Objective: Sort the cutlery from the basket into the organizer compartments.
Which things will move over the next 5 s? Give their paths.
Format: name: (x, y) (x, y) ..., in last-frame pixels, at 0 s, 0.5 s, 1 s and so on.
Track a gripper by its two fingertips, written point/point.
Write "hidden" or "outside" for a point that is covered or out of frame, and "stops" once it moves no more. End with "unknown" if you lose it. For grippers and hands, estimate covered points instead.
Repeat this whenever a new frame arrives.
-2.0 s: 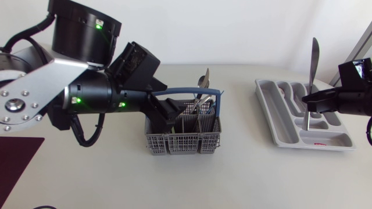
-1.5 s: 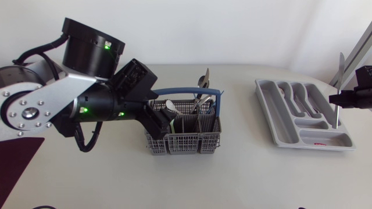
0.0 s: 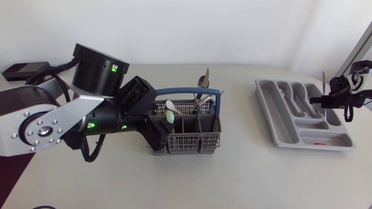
metal table knife: (324, 96) (315, 105) (314, 106) hidden hidden hidden hidden hidden hidden hidden hidden
green plastic spoon: (171, 124) (171, 124) (171, 124) (171, 124) (171, 124) (171, 124) (172, 124) (172, 124) (174, 124) (176, 124) (179, 123)
robot's left gripper: (157, 111)/(174, 132) (157, 112)/(174, 133) (159, 114)/(175, 132) (161, 104)/(178, 120) (162, 112)/(178, 128) (162, 110)/(179, 126) (170, 118)/(179, 128) (171, 122)/(178, 129) (168, 117)/(176, 125) (174, 118)/(182, 126) (177, 116)/(185, 124)
robot's right gripper: (321, 107)/(322, 107) (319, 105)/(331, 106) (312, 98)/(330, 97) (303, 102)/(322, 100) (298, 107)/(316, 105) (297, 108)/(316, 106) (298, 110)/(316, 107) stops

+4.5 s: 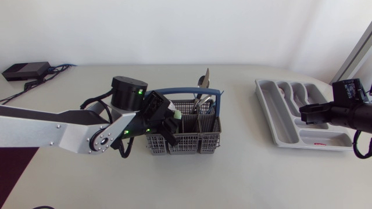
green plastic spoon: (176, 124) (179, 123) (184, 123) (185, 122) (187, 122) (190, 122) (194, 122) (198, 122) hidden hidden hidden
gray cutlery basket with blue handle: (183, 124) (185, 123) (190, 123) (191, 122) (193, 122) (197, 122) (201, 122) stops
metal fork: (199, 106) (201, 106) (206, 106) (206, 105) (209, 104) (212, 104) (215, 105) stops
robot's left gripper: (174, 118)/(182, 126) (177, 116)/(185, 124) (183, 121)/(189, 128) (183, 113)/(189, 120) (185, 114)/(191, 121) (191, 120)/(196, 125) (197, 124)/(198, 124) (195, 119)/(197, 120) (195, 115)/(199, 120) (198, 111)/(204, 118) (203, 117)/(207, 122)
robot's right gripper: (298, 111)/(316, 108) (297, 111)/(316, 109) (296, 112)/(315, 110) (296, 112)/(315, 110) (296, 113)/(314, 111) (295, 114)/(314, 112) (295, 116)/(313, 114) (279, 116)/(298, 110) (278, 121)/(296, 115) (278, 122)/(297, 117) (281, 122)/(300, 117)

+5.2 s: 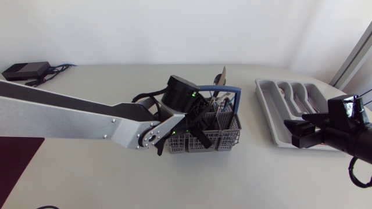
robot's left gripper: (202, 120)/(205, 123) (194, 107)/(197, 111) (197, 107)/(200, 111) (192, 112)/(194, 115) (185, 96)/(188, 100) (171, 104)/(175, 109) (169, 108)/(172, 112) (166, 112)/(170, 116) (163, 116)/(167, 119) stops
robot's right gripper: (282, 123)/(301, 118) (285, 122)/(305, 117) (285, 124)/(304, 119) (286, 124)/(306, 119) (270, 127)/(288, 118) (222, 120)/(237, 110) (190, 123)/(205, 114) (183, 118)/(198, 110) (180, 120)/(194, 112) (178, 119)/(190, 112) (177, 123)/(186, 118)

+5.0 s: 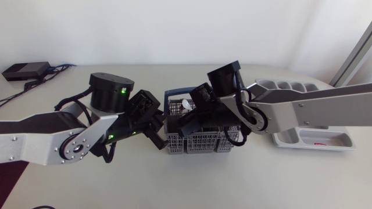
green plastic spoon: hidden (188, 127) (188, 129) (189, 129) (193, 124) (224, 110) (278, 104) (321, 113) (335, 121) (333, 130) (326, 139)
robot's left gripper: (163, 117)/(166, 121) (163, 117)/(166, 121) (163, 117)/(166, 121) (163, 117)/(167, 121) (164, 118)/(168, 121) (164, 119)/(168, 123) (180, 114)/(184, 119) (201, 110)/(204, 114) (209, 107)/(212, 111) (208, 108)/(212, 112) (208, 101)/(211, 104)
robot's right gripper: (177, 123)/(186, 118) (181, 129)/(189, 124) (183, 128)/(186, 126) (188, 127)/(188, 127) (190, 123)/(190, 123) (208, 95)/(208, 95) (286, 89)/(286, 89) (325, 106)/(325, 106) (337, 115)/(337, 115) (330, 127)/(330, 127) (317, 135)/(332, 130)

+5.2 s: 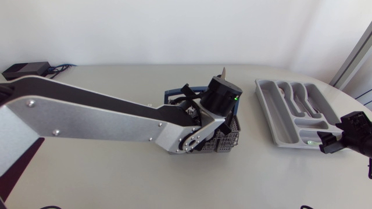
metal fork: hidden hidden hidden hidden hidden hidden hidden (216, 108) (216, 108) hidden (205, 85)
robot's left gripper: (207, 101)/(211, 104) (207, 98)/(211, 103) (211, 104)/(217, 110) (217, 104)/(223, 111) (223, 99)/(229, 105) (220, 101)/(223, 103) (221, 101)/(221, 102) (220, 104)/(220, 104) (219, 106)/(219, 106) (217, 87)/(217, 87) (209, 60)/(209, 60)
robot's right gripper: (315, 134)/(335, 127) (312, 135)/(335, 126) (309, 138)/(332, 129) (307, 137)/(330, 128) (305, 138)/(327, 129) (303, 140)/(324, 132) (302, 142)/(323, 133) (301, 143)/(322, 135) (300, 143)/(322, 134) (293, 143)/(315, 133) (281, 128)/(301, 117)

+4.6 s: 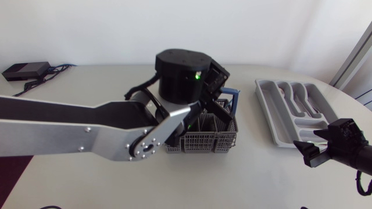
metal fork: hidden (205, 85) (214, 95) (220, 100) (222, 103) (224, 105) (231, 107) (264, 108) (297, 109) (324, 98) (318, 91)
robot's left gripper: (214, 81)/(214, 81) (207, 61)/(207, 61) (212, 64)/(212, 64) (219, 75)/(219, 75) (221, 77)/(221, 77) (221, 77)/(221, 77) (216, 75)/(223, 77) (188, 48)/(201, 50) (175, 36)/(191, 39) (175, 69)/(190, 79) (164, 73)/(181, 85)
robot's right gripper: (291, 143)/(313, 133) (277, 123)/(295, 112) (247, 111)/(260, 102) (226, 99)/(239, 93) (215, 97)/(222, 94) (215, 96)/(216, 96) (216, 102)/(216, 102) (239, 112)/(239, 112) (283, 107)/(284, 107) (315, 92)/(315, 92) (312, 88)/(312, 88)

